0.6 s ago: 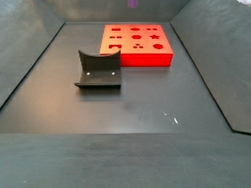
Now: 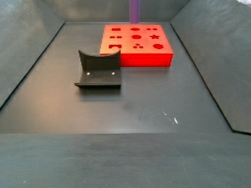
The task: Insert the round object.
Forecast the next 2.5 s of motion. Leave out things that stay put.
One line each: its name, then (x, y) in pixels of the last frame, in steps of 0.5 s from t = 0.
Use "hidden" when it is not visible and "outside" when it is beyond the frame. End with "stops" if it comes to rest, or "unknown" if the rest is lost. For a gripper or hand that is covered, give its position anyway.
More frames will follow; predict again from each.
purple cylindrical peg: (135, 11) (136, 15) (138, 18) (138, 20) (138, 21) (138, 22)

